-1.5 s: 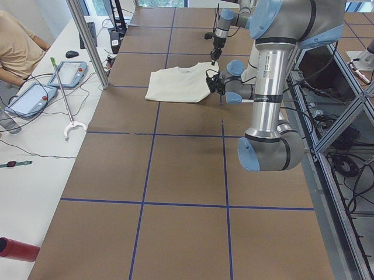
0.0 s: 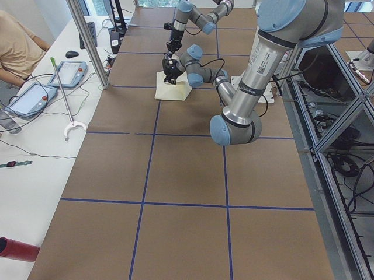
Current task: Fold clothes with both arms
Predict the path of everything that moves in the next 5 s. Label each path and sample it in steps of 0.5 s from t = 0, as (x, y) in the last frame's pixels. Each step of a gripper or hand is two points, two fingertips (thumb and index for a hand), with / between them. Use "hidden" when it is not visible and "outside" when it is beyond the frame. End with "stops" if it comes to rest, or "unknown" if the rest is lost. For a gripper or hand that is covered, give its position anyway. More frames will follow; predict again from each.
cream shirt: (174, 84) (171, 84) (168, 84) stops
robot's left gripper: (165, 81)/(165, 81) (152, 87)/(152, 87) (147, 88)/(147, 88) (147, 91)/(147, 87) (160, 98)/(160, 98) (170, 94)/(170, 94) (184, 93)/(184, 93) (188, 93)/(188, 93) (181, 86)/(181, 85) (173, 87)/(173, 87) (174, 96)/(174, 96)
robot's right gripper: (171, 58)/(171, 58) (162, 65)/(162, 65) (159, 66)/(160, 66) (159, 67)/(159, 67) (158, 67)/(159, 67) (158, 67)/(159, 67) (158, 67)/(159, 67) (158, 68)/(159, 68) (158, 68)/(159, 68) (157, 70)/(158, 70) (153, 69)/(158, 67)

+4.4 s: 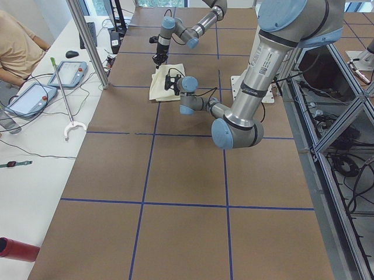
human hand on the left: outside outside outside outside (15, 44)/(13, 51) (15, 43)/(13, 50) (16, 42)/(13, 48) (20, 41)/(19, 48) (30, 41)/(32, 48) (35, 39)/(39, 44) (36, 37)/(39, 37)
human hand on the right: outside outside outside outside (45, 48)/(49, 51) (45, 47)/(49, 50) (45, 46)/(50, 48) (45, 45)/(50, 48) (45, 44)/(50, 47) (44, 42)/(49, 44) (41, 39)/(45, 38)
robot's left gripper: (174, 85)/(174, 85) (173, 94)/(173, 94) (176, 97)/(176, 97) (165, 102)/(165, 102) (162, 116)/(162, 116) (163, 118)/(163, 118) (163, 118)/(163, 118) (163, 119)/(163, 119) (163, 119)/(163, 119) (159, 121)/(159, 121) (140, 141)/(140, 140)
robot's right gripper: (158, 69)/(158, 69) (154, 70)/(159, 69) (148, 63)/(157, 60) (152, 69)/(160, 66) (159, 78)/(165, 76) (171, 86)/(173, 85) (161, 85)/(161, 85) (150, 84)/(150, 84) (139, 72)/(139, 72) (138, 58)/(138, 58) (152, 35)/(152, 35)

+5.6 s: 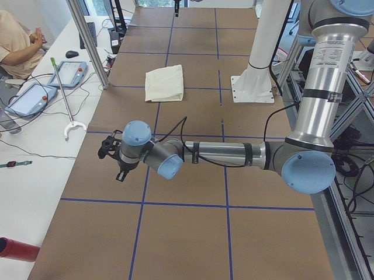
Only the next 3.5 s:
human hand on the right: (39, 34)/(41, 30) (40, 37)/(45, 38) (40, 36)/(45, 35) stops
robot's left gripper: (124, 174)/(124, 173) (143, 173)/(146, 162) (168, 189)/(173, 168) (169, 193)/(174, 173) (167, 192)/(172, 171) (164, 191)/(170, 171) (175, 197)/(179, 176) (178, 188)/(183, 168)
robot's right gripper: (176, 18)/(176, 18) (181, 17)/(182, 13) (183, 14)/(185, 8) (189, 10)/(190, 6) stops

